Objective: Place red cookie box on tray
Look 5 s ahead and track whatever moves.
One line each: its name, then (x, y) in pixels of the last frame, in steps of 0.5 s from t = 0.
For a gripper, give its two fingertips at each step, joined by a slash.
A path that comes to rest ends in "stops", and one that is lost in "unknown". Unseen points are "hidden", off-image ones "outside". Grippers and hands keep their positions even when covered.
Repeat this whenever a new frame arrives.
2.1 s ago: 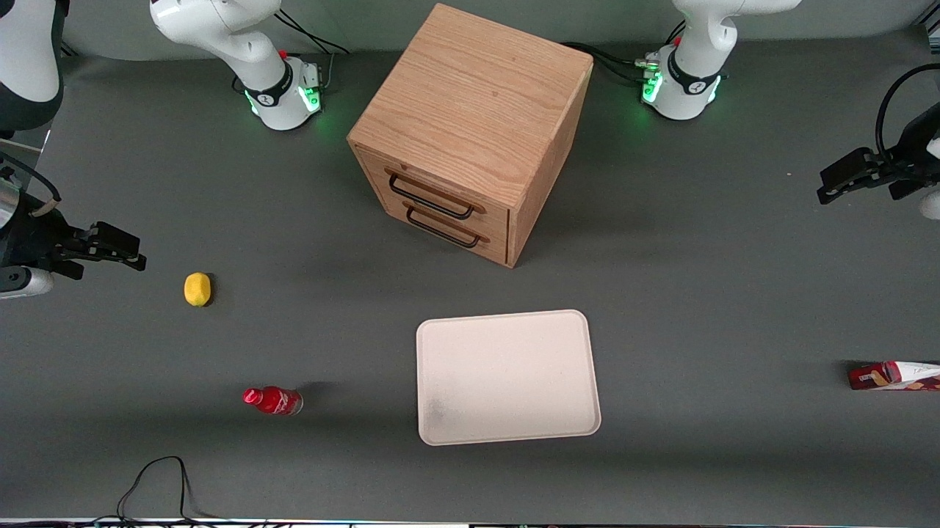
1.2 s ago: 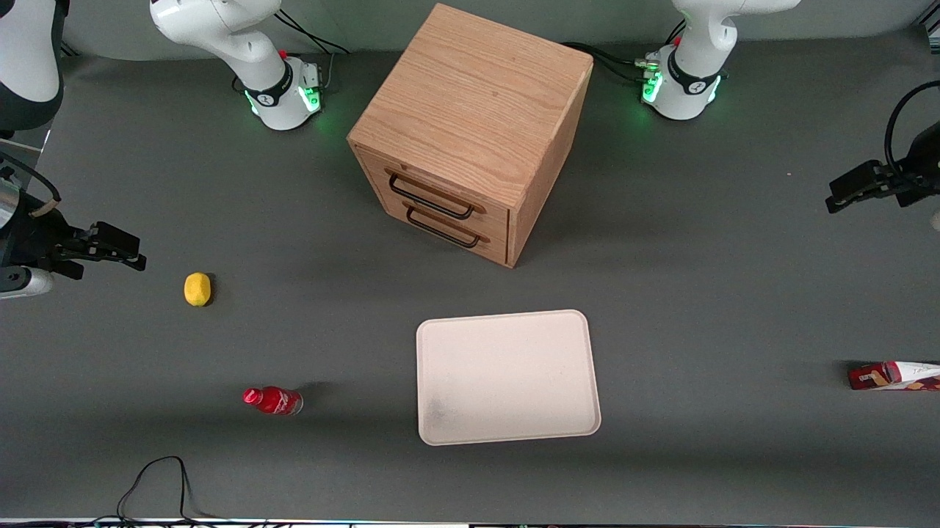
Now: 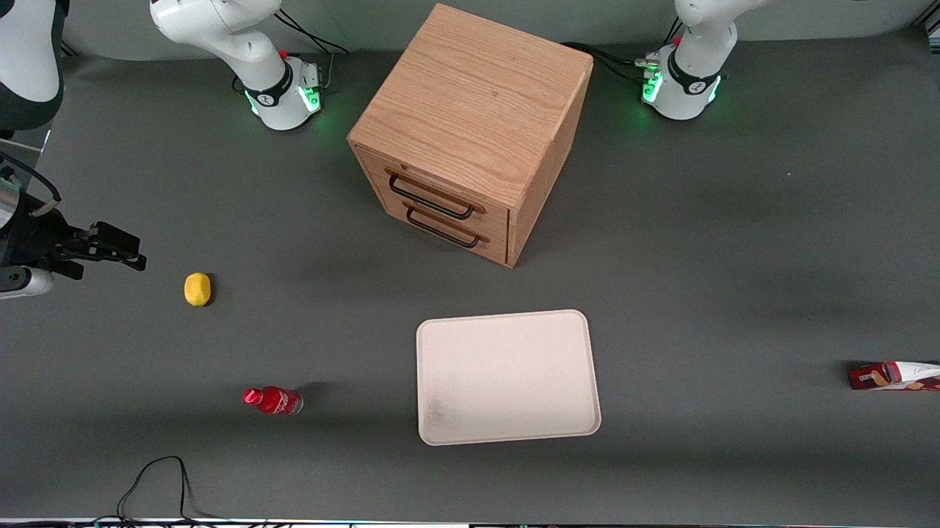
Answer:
red cookie box: (902, 375) (902, 375) (902, 375) (902, 375) (902, 375) (902, 375) (902, 375) (902, 375) (902, 375) (923, 365) hidden

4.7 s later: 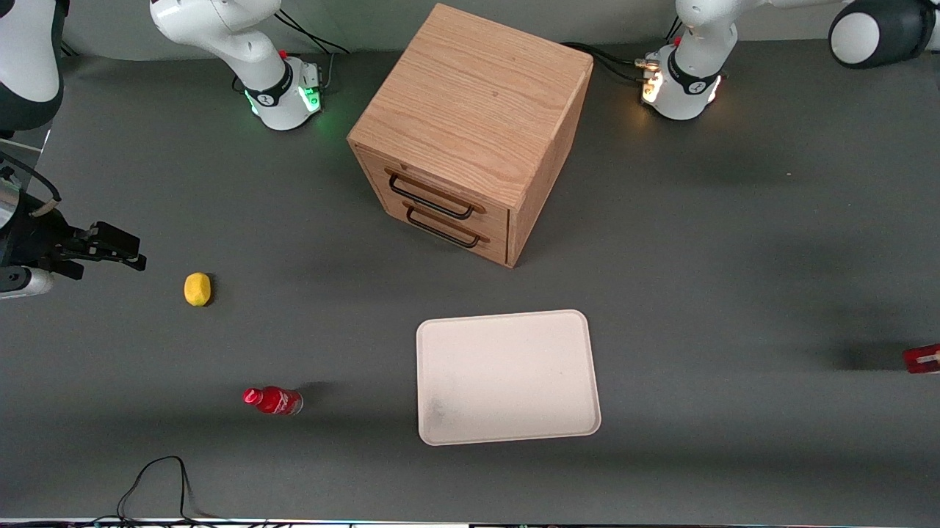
red cookie box: (938, 358) hidden hidden hidden (732, 334) (627, 321) (598, 341) (588, 364) (580, 372) stops
right gripper: outside outside outside outside (723, 337)/(743, 323) (616, 322)/(640, 316) (585, 341)/(612, 338) (576, 364)/(601, 361) (568, 372)/(593, 369) (563, 370)/(596, 367) (582, 352)/(618, 346)

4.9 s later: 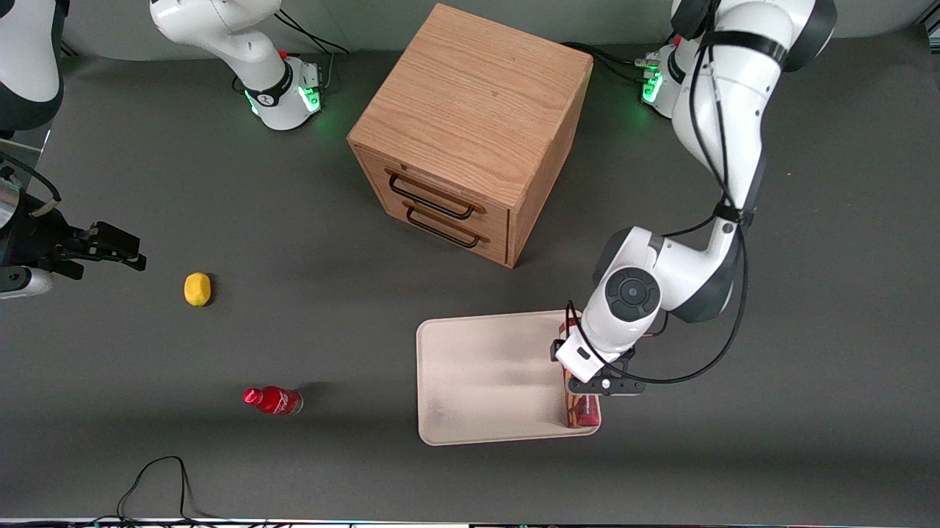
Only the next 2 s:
right gripper: (558, 368)/(601, 365) (637, 312)/(660, 302) (716, 256)/(720, 238) (803, 231)/(802, 209) (833, 246)/(835, 224)

